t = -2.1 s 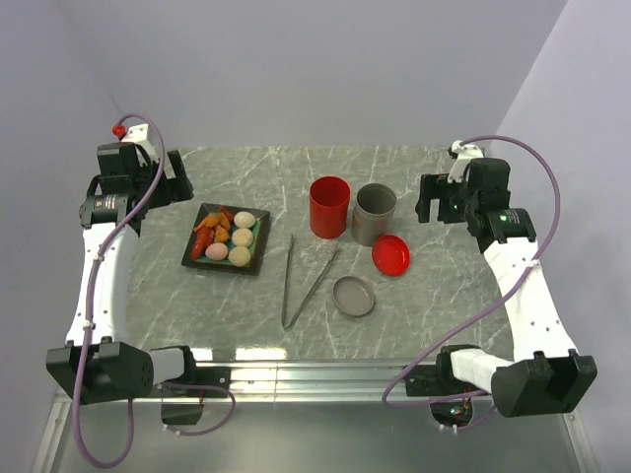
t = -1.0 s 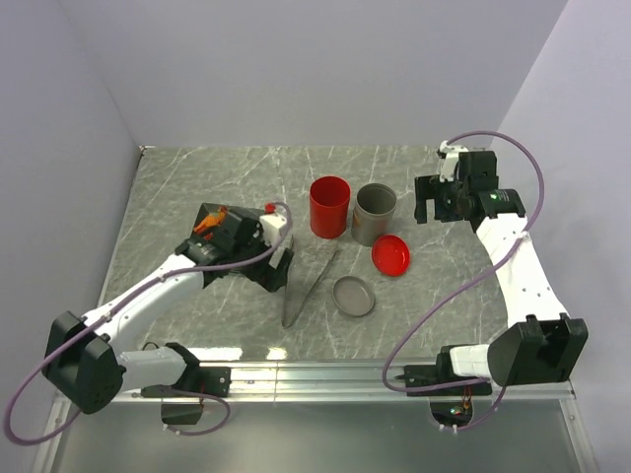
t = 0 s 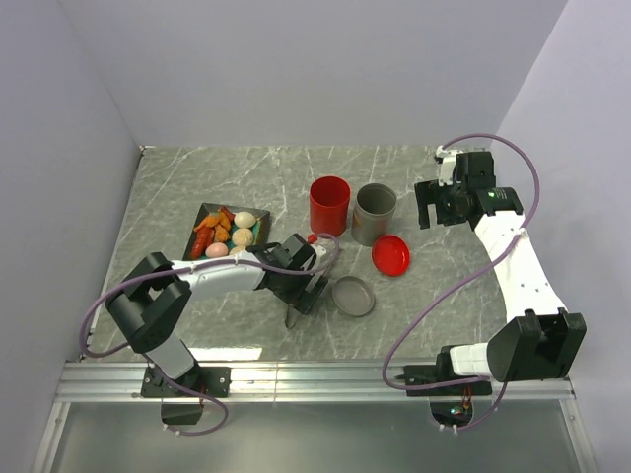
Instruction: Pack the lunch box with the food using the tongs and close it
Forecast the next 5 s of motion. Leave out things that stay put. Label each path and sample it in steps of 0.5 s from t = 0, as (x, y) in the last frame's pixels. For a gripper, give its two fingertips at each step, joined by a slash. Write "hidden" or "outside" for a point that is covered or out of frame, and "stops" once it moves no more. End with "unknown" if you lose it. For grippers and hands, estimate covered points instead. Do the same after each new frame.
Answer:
metal tongs: (304, 280) (306, 277) (297, 276) (286, 266) (289, 250) (298, 245) (298, 247) (298, 252) (299, 254) (299, 260) (300, 262)
robot's left gripper: (285, 294)/(309, 311) (288, 282)/(311, 296) (282, 285)/(297, 295) (273, 274)/(281, 281) (282, 250)/(286, 254) (289, 249)/(291, 252) (291, 249)/(293, 252) (292, 255)/(294, 256) (289, 257)/(293, 262) (293, 262)/(297, 270) (296, 267)/(301, 277)
robot's right gripper: (421, 221)/(456, 215) (422, 221)/(457, 215) (421, 221)/(455, 214) (414, 219)/(447, 212) (379, 221)/(405, 199) (335, 254)/(346, 213) (316, 266)/(319, 225) (314, 249)/(314, 236) (315, 249)/(314, 240) (316, 255)/(315, 246) (316, 258)/(314, 249)

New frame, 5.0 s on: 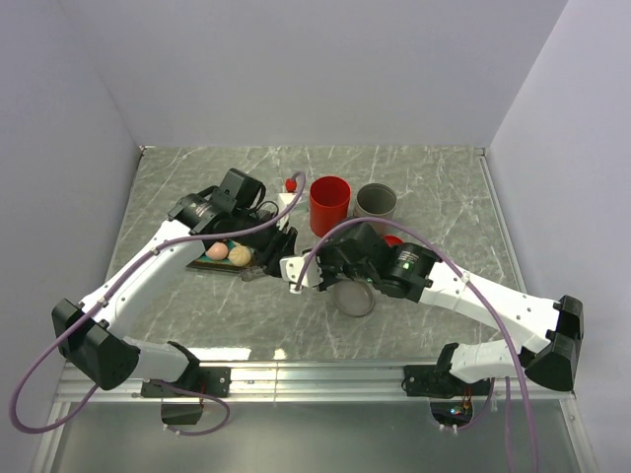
metal tongs: (300, 262) (300, 262) (299, 261) (293, 248) (266, 227) (233, 207) (187, 221) (198, 226) (214, 224) stops
robot's left gripper: (296, 267)/(301, 277) (297, 272)/(299, 277) (293, 269)/(298, 279) (289, 267)/(291, 271) (263, 230)/(266, 233) (214, 221)/(227, 228) (162, 243)/(179, 249) (181, 235)/(195, 243) (197, 233)/(207, 240) stops
robot's right gripper: (315, 259)/(314, 250) (316, 259)/(314, 250) (317, 260)/(315, 251) (321, 271)/(316, 232) (330, 242)/(343, 200) (355, 230)/(376, 195) (357, 245)/(376, 211) (361, 243)/(381, 212) (363, 236)/(385, 208) stops

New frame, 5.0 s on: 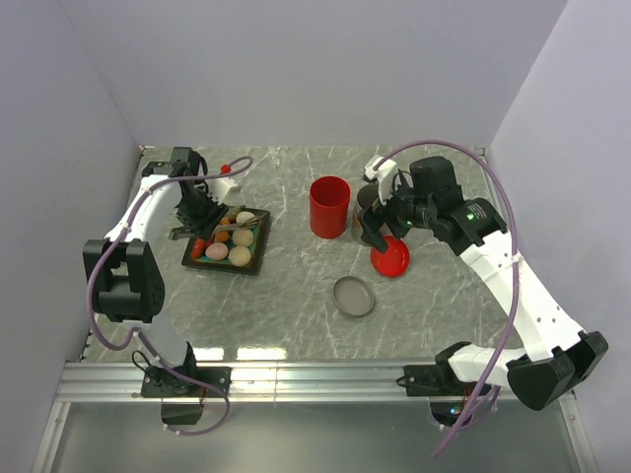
metal tongs: (216, 225) (213, 215) (250, 170) (275, 174) (290, 191) (250, 212) (200, 238) (178, 255) (177, 253) (181, 252) (180, 248)
white bun: (246, 219) (246, 209) (291, 156) (318, 162) (330, 183) hidden hidden hidden hidden hidden hidden
robot's left gripper: (199, 231)/(209, 240) (199, 223)/(207, 230) (225, 172)/(233, 181) (267, 196)/(274, 204) (273, 198)/(280, 207) (256, 184)/(268, 197) (168, 228)/(184, 239) (155, 268)/(169, 280) (153, 259)/(166, 272) (162, 257)/(171, 269) (162, 261)/(169, 270)
robot's right gripper: (362, 237)/(384, 209) (362, 236)/(384, 208) (360, 231)/(383, 204) (379, 206)/(406, 189) (381, 202)/(408, 188) (379, 205)/(404, 191) (374, 207)/(396, 192) (370, 210)/(390, 196) stops

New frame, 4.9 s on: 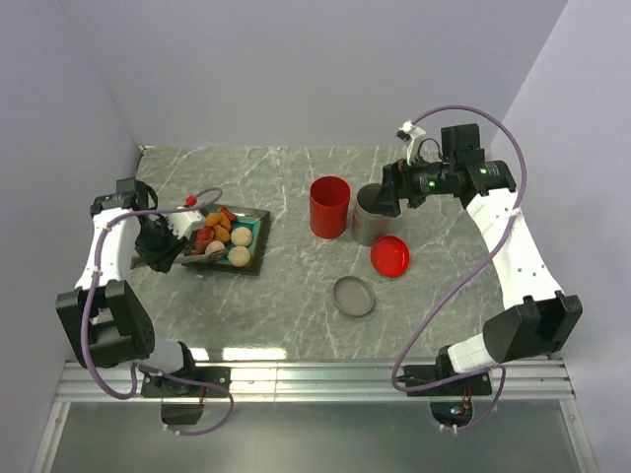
metal tongs: (179, 253) (183, 225) (254, 187) (286, 188) (262, 207) (202, 262) (200, 264) (204, 264) (204, 247) (240, 214) (289, 190)
pink egg: (215, 249) (224, 213) (294, 176) (326, 189) (328, 208) stops
beige pleated bun: (240, 256) (240, 256) (240, 256) (240, 256) (240, 256) (240, 256) (240, 256) (239, 255) (242, 234) (279, 206) (329, 193)
robot's left gripper: (162, 261)/(169, 270) (167, 230)/(175, 239) (249, 195)/(255, 203) (273, 194)/(285, 207) (223, 205)/(237, 219) (178, 276)/(195, 287) (181, 278)/(195, 288) (184, 274)/(198, 284) (188, 271)/(197, 278) (236, 204)/(244, 211) (271, 195)/(283, 208)

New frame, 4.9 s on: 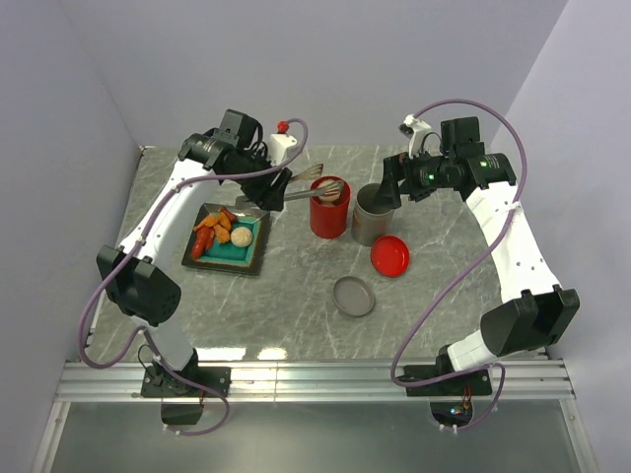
metal tongs: (292, 189) (270, 193) (220, 225) (205, 237) (205, 235) (207, 221) (266, 190) (296, 183) (245, 202) (181, 234) (169, 264)
beige pleated bun: (329, 191) (329, 209) stops
beige pleated bun: (242, 236) (242, 236) (242, 236) (242, 236) (241, 237) (245, 224) (305, 190) (334, 195) (336, 203) stops
robot's left gripper: (271, 196)/(283, 208) (249, 199)/(263, 213) (190, 233)/(203, 248) (186, 239)/(196, 254) (190, 239)/(197, 249) (189, 230)/(195, 239) (257, 180)/(262, 188) (280, 190)/(290, 202) (219, 191)/(234, 201) (158, 252)/(177, 257) (151, 277)/(172, 282)

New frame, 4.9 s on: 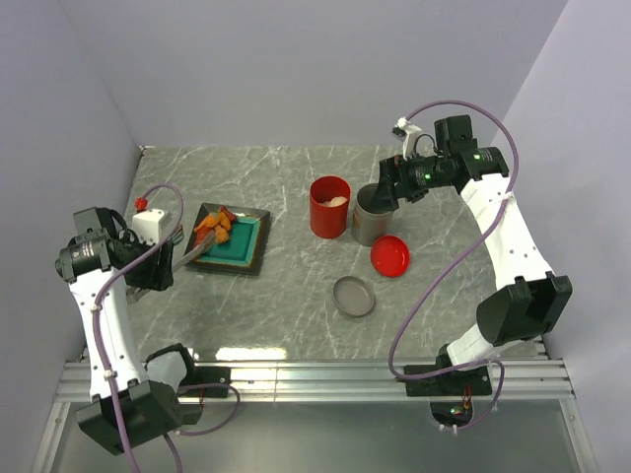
metal tongs: (170, 263) (169, 267) (166, 262) (168, 259) (168, 241) (221, 191) (302, 169) (330, 181) (250, 173) (196, 219) (190, 247)
red sausage: (200, 243) (200, 243) (200, 243) (197, 241) (198, 226) (262, 177) (348, 163) hidden hidden hidden hidden
robot's left gripper: (152, 276)/(172, 281) (152, 280)/(171, 283) (151, 272)/(166, 275) (160, 270)/(171, 273) (154, 259)/(163, 262) (198, 204)/(205, 208) (290, 173)/(295, 178) (312, 197)/(320, 206) (240, 169)/(253, 178) (173, 234)/(189, 241) (174, 259)/(189, 267)
robot's right gripper: (369, 206)/(390, 196) (369, 207)/(390, 197) (369, 207)/(390, 197) (369, 208)/(391, 199) (369, 208)/(391, 199) (370, 208)/(392, 199) (389, 195)/(416, 190) (402, 190)/(430, 187) stops

